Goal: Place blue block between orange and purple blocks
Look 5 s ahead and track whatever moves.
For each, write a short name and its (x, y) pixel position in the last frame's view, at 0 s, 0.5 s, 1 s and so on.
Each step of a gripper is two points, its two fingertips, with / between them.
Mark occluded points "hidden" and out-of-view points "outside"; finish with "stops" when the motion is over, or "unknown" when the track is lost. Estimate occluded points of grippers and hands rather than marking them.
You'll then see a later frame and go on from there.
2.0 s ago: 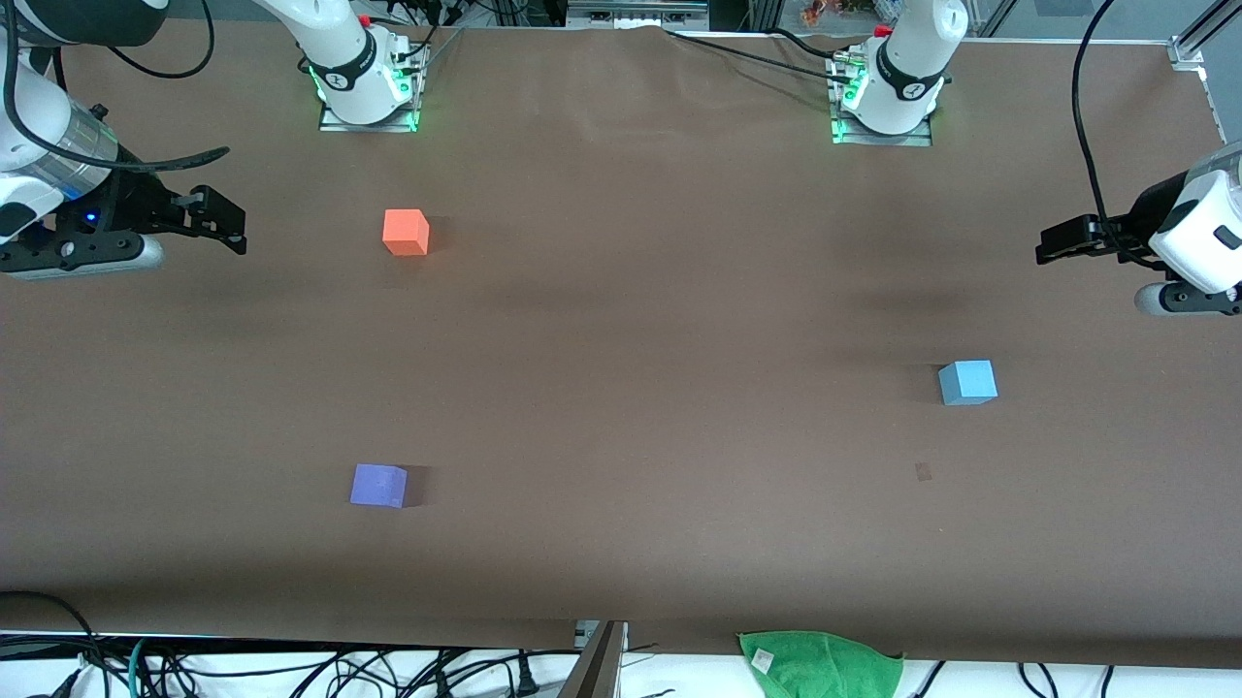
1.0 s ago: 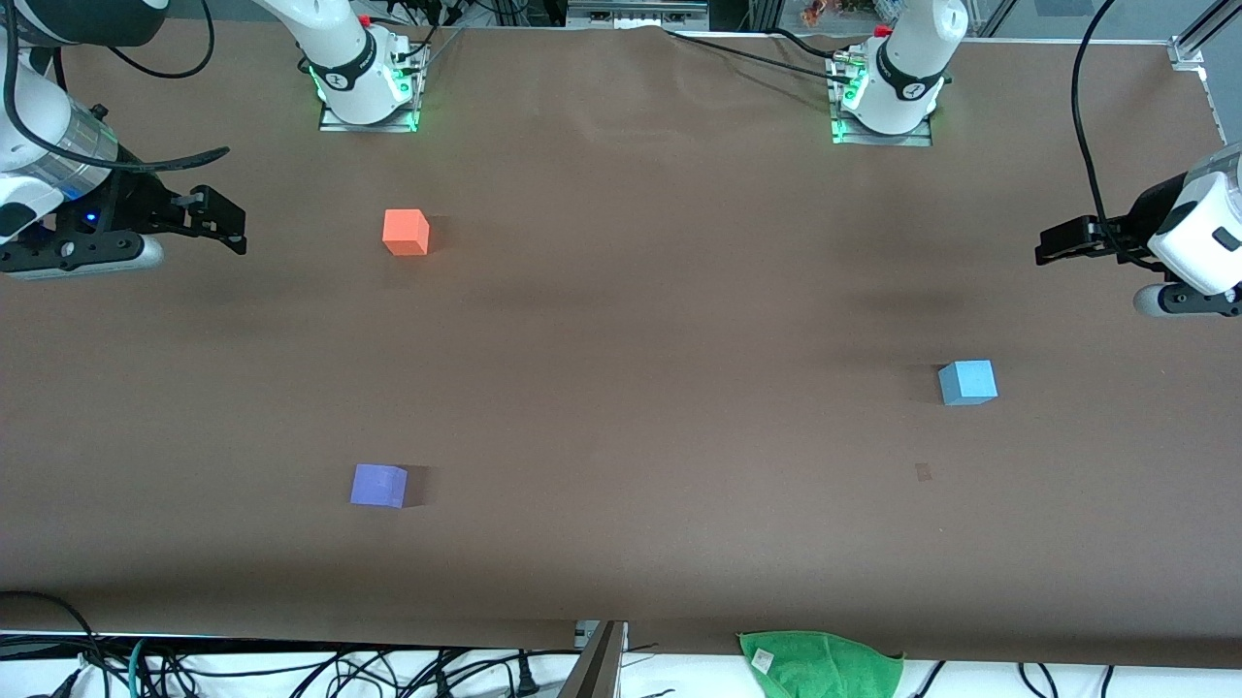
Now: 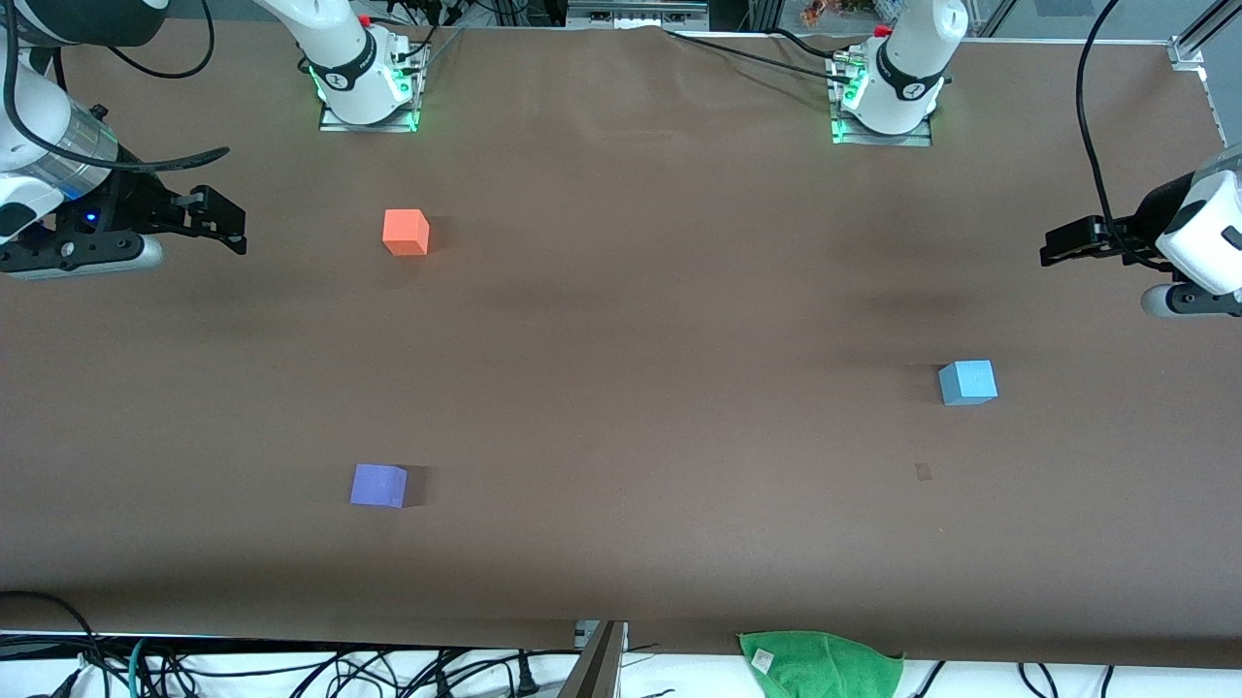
light blue block: (966, 382) (966, 382) (966, 382) (966, 382) (966, 382) (966, 382) (966, 382) (964, 385) (929, 393) (798, 379) (685, 361)
robot's left gripper: (1045, 257)/(1120, 256) (1078, 278)/(1147, 282) (1033, 319)/(1096, 323) (988, 353)/(1043, 355) (968, 362)/(1020, 365) (959, 372)/(1010, 374) (950, 380)/(1001, 382) (953, 383)/(983, 384) (927, 398)/(959, 399) (791, 383)/(824, 380) (664, 357)/(696, 350)

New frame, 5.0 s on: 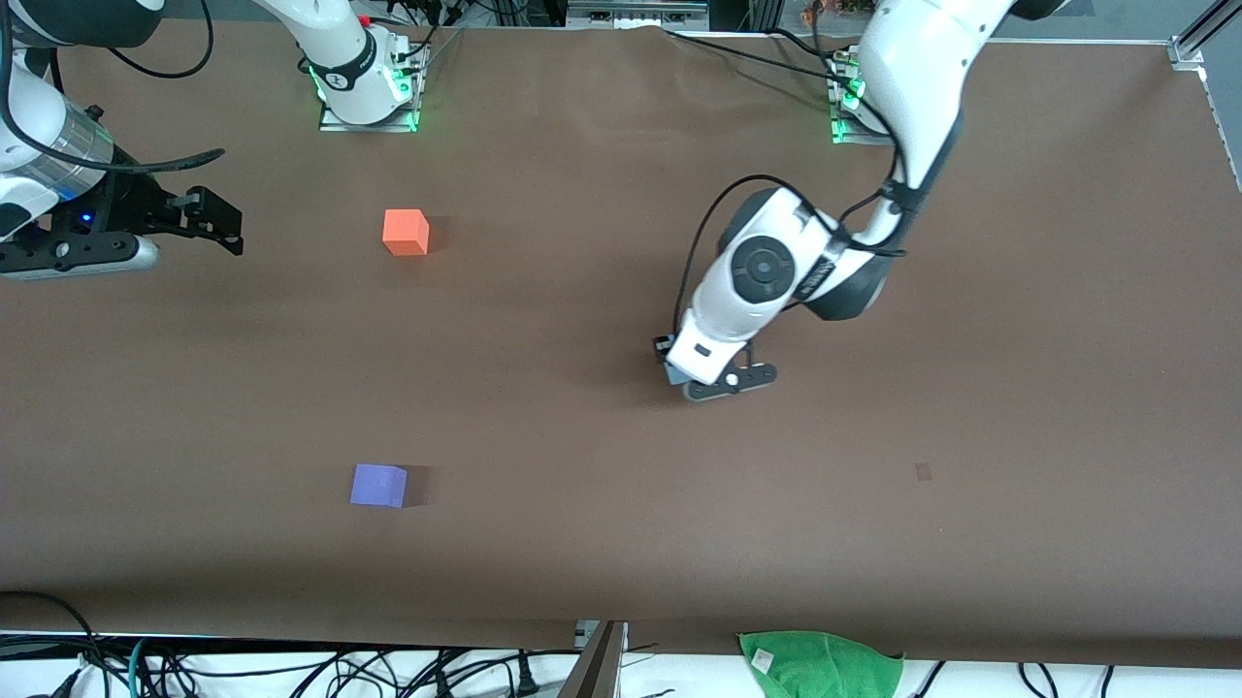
light blue block: (685, 361) hidden hidden (642, 347) (642, 347) (642, 347) (642, 347) (642, 347) (642, 347) (640, 349) (604, 364)
robot's left gripper: (668, 358)/(700, 351) (625, 345)/(660, 341) (618, 349)/(660, 345) (642, 371)/(697, 361) (747, 404)/(807, 390) (879, 410)/(944, 405) (1027, 354)/(1101, 350) (1047, 242)/(1130, 237) (1043, 228)/(1120, 221) (1054, 220)/(1131, 214) (1052, 222)/(1129, 216)
robot's right gripper: (156, 253)/(232, 246) (156, 253)/(232, 246) (156, 253)/(232, 246) (188, 273)/(259, 264) (290, 320)/(353, 307) (441, 338)/(500, 327) (591, 370)/(644, 367) (609, 366)/(662, 361) (617, 348)/(668, 346) (616, 347)/(658, 348) (601, 363)/(630, 366)

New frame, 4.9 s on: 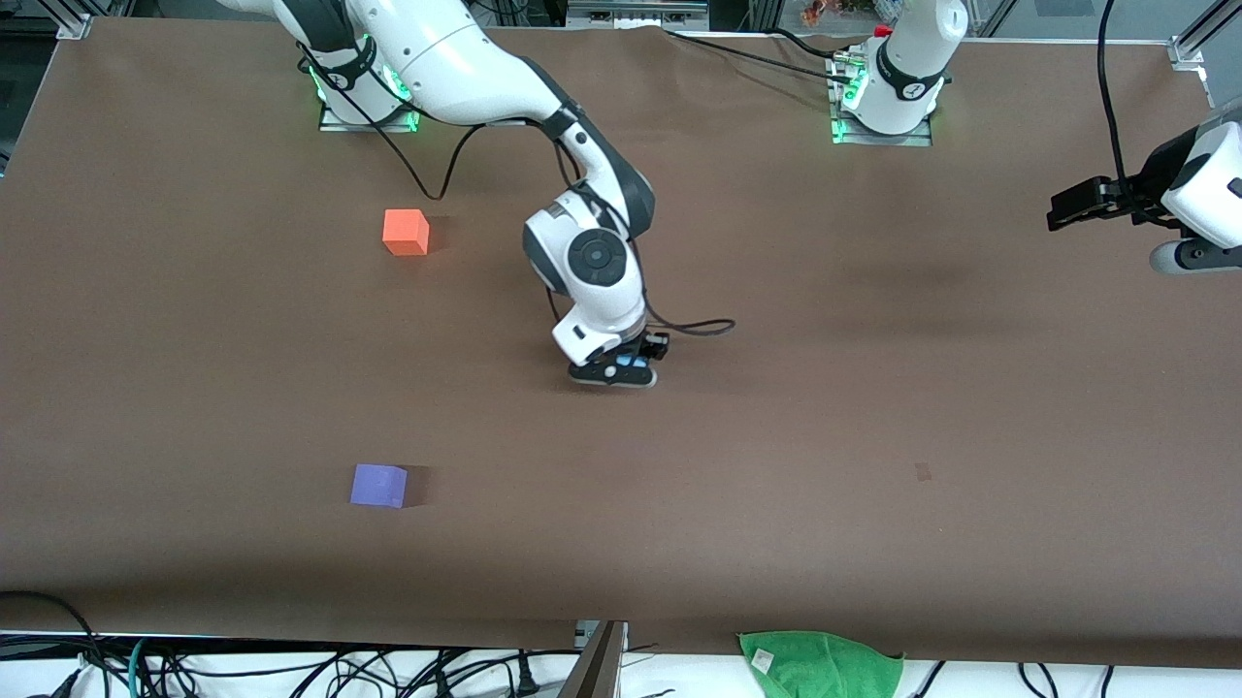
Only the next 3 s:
light blue block: (629, 357) (502, 395) (426, 368) (391, 353) stops
robot's right gripper: (614, 356)/(643, 358) (482, 389)/(514, 390) (379, 362)/(408, 362) (375, 351)/(404, 352) (350, 354)/(401, 357) (324, 337)/(381, 338) (233, 266)/(301, 259)

